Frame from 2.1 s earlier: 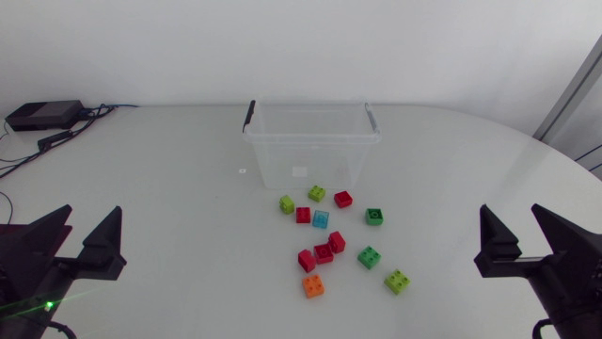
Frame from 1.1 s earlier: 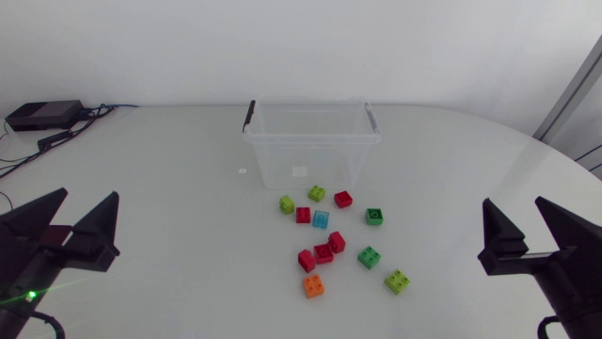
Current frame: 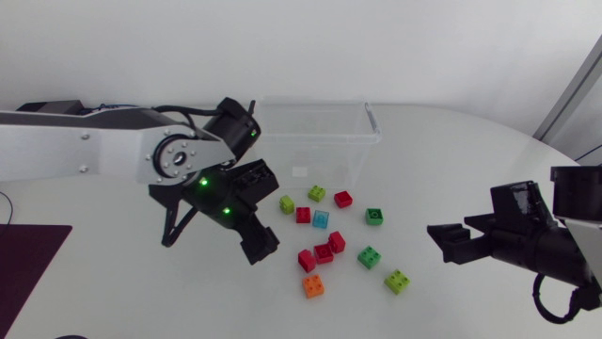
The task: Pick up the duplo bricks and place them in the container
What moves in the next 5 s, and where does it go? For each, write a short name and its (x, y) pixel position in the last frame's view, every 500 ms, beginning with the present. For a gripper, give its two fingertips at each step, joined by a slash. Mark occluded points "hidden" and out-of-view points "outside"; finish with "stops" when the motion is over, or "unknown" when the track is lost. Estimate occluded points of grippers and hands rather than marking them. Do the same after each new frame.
red duplo brick: (307, 260) (307, 260) hidden hidden hidden (303, 213) (287, 116) (296, 137) (305, 157) stops
lime duplo brick: (397, 282) (397, 282) (397, 282) (397, 282) (397, 282) (399, 274) (389, 225) (372, 168) (356, 111) (344, 134) (332, 157)
robot's left gripper: (253, 223)/(274, 257) (288, 237)/(306, 270) (294, 244)/(312, 274) (296, 254)/(310, 278) (298, 258)/(306, 272) (290, 210)/(299, 222) (276, 120)/(288, 128) (274, 106)/(290, 114) (248, 98)/(276, 118) (264, 175)/(281, 208) (274, 200)/(289, 230)
robot's right gripper: (423, 233)/(462, 225) (403, 262)/(435, 242) (390, 279)/(418, 256) (385, 282)/(413, 257) (386, 298)/(408, 274) (394, 285)/(403, 275) (385, 237)/(395, 228) (374, 168)/(385, 161) (352, 119)/(363, 115) (340, 122)/(360, 114) (373, 133)/(405, 118)

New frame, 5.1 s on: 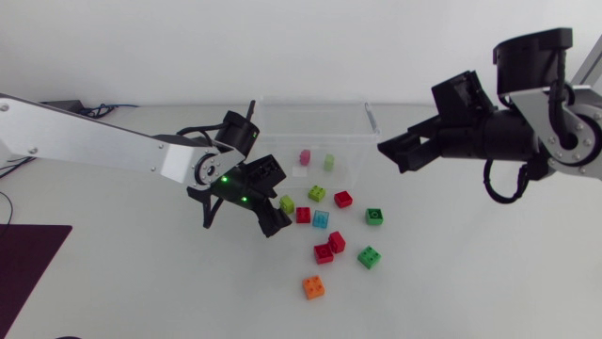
lime duplo brick: (287, 204) (287, 204) (286, 204) (283, 200) (275, 145) (278, 150) (281, 155) (285, 159) (288, 160) hidden hidden
green duplo brick: (374, 217) (374, 217) (374, 217) hidden hidden hidden hidden (378, 129) (353, 132) (327, 160) (316, 170)
robot's left gripper: (276, 200)/(290, 229) (275, 193)/(292, 219) (278, 197)/(292, 217) (279, 200)/(286, 211) (271, 146)/(281, 158) (275, 99)/(287, 111) (273, 98)/(289, 110) (261, 110)/(287, 132) (271, 172)/(290, 205) (296, 231)/(305, 276) (298, 264)/(304, 305)
robot's right gripper: (374, 152)/(406, 136) (376, 192)/(406, 173) (367, 221)/(394, 201) (360, 225)/(388, 210) (362, 224)/(387, 215) (369, 220)/(380, 216) (382, 188)/(394, 185) (375, 128)/(388, 126) (342, 122)/(355, 119) (344, 118)/(374, 111) (366, 171)/(398, 160)

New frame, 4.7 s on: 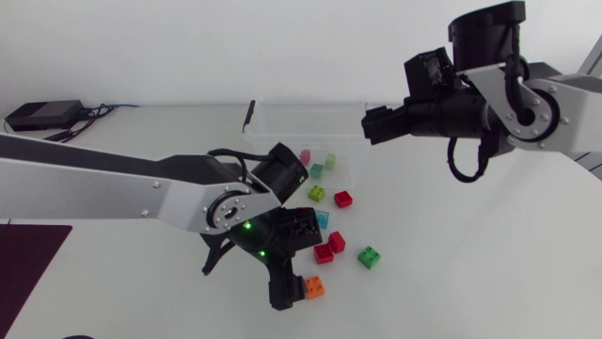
orange duplo brick: (313, 286) hidden hidden hidden hidden (307, 169) (298, 130) (295, 103) (273, 172) stops
green duplo brick: (369, 257) (369, 257) (369, 257) (369, 257) (369, 257) (369, 257) (369, 256) (377, 239) (390, 162) (367, 130) (353, 111)
robot's left gripper: (297, 252)/(304, 297) (302, 270)/(309, 308) (302, 275)/(310, 303) (304, 284)/(310, 305) (303, 286)/(307, 301) (297, 198)/(306, 211) (291, 136)/(301, 146) (284, 105)/(300, 116) (260, 116)/(289, 138) (265, 171)/(285, 207) (281, 196)/(293, 234)
robot's right gripper: (358, 127)/(391, 118) (371, 184)/(402, 172) (379, 215)/(410, 200) (383, 237)/(412, 219) (374, 267)/(399, 246) (365, 278)/(387, 257) (362, 267)/(374, 256) (371, 250)/(380, 241) (381, 173)/(393, 167) (363, 128)/(374, 124) (339, 122)/(350, 118)

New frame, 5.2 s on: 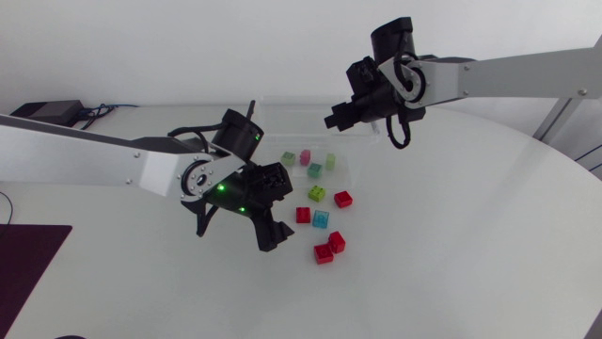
red duplo brick: (324, 253) (324, 253) (324, 253) hidden hidden hidden hidden (287, 124) (287, 170) stops
red duplo brick: (337, 242) (337, 242) (337, 242) (337, 242) (337, 242) (337, 242) (337, 242) (337, 242) hidden hidden (362, 121)
robot's left gripper: (282, 203)/(292, 240) (309, 225)/(316, 265) (311, 241)/(320, 275) (317, 249)/(326, 275) (317, 257)/(321, 270) (303, 187)/(310, 200) (282, 112)/(293, 121) (278, 102)/(290, 109) (267, 103)/(295, 120) (267, 133)/(289, 162) (283, 191)/(293, 225)
robot's right gripper: (333, 124)/(349, 118) (342, 128)/(372, 116) (360, 155)/(392, 141) (380, 184)/(413, 168) (408, 209)/(440, 195) (369, 248)/(398, 227) (332, 253)/(359, 232) (327, 247)/(346, 234) (337, 242)/(344, 237) (365, 171)/(374, 168) (352, 120)/(361, 118)

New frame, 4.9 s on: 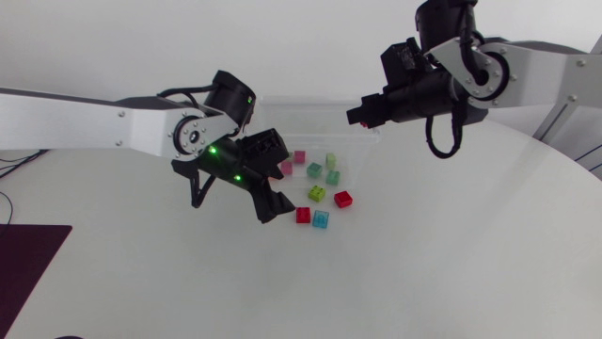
red duplo brick: (364, 119) (354, 132) (345, 145) (335, 158) stops
red duplo brick: (303, 215) (303, 215) (303, 215) (303, 215) (293, 213) (284, 211) (282, 157) (280, 98) (278, 137) (278, 161) (278, 162)
translucent blue duplo brick: (321, 219) (321, 219) (321, 219) (321, 219) (321, 219) (321, 219) (321, 219) (321, 219) (325, 212) (340, 165) (348, 117)
robot's left gripper: (282, 182)/(294, 217) (290, 200)/(296, 234) (299, 200)/(304, 230) (300, 206)/(302, 228) (305, 215)/(306, 225) (286, 224)/(286, 236) (280, 156)/(285, 168) (277, 86)/(286, 95) (266, 99)/(281, 111) (259, 95)/(284, 118) (274, 150)/(293, 181)
robot's right gripper: (357, 121)/(366, 118) (341, 118)/(358, 114) (346, 132)/(374, 126) (367, 180)/(396, 171) (368, 211)/(396, 200) (340, 238)/(361, 219) (322, 239)/(336, 216) (317, 236)/(328, 214) (321, 234)/(325, 225) (351, 180)/(356, 172) (342, 117)/(350, 112)

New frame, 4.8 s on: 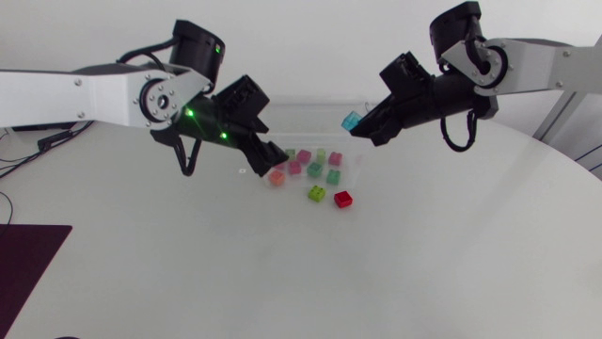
translucent blue duplo brick: (352, 121) (342, 110) (329, 157) hidden hidden hidden hidden hidden hidden hidden hidden
robot's left gripper: (268, 134)/(288, 164) (289, 159)/(307, 191) (301, 176)/(319, 198) (306, 191)/(323, 208) (307, 195)/(324, 212) (315, 199)/(324, 213) (312, 196)/(321, 207) (310, 194)/(320, 205) (312, 195)/(320, 203) (325, 213)/(334, 222) (301, 203)/(319, 221)
robot's right gripper: (350, 137)/(357, 130) (338, 115)/(348, 110) (343, 121)/(368, 110) (362, 164)/(388, 148) (374, 184)/(400, 166) (383, 192)/(408, 175) (386, 192)/(411, 175) (392, 193)/(417, 175) (393, 196)/(418, 178) (394, 197)/(419, 178) (363, 224)/(384, 206)

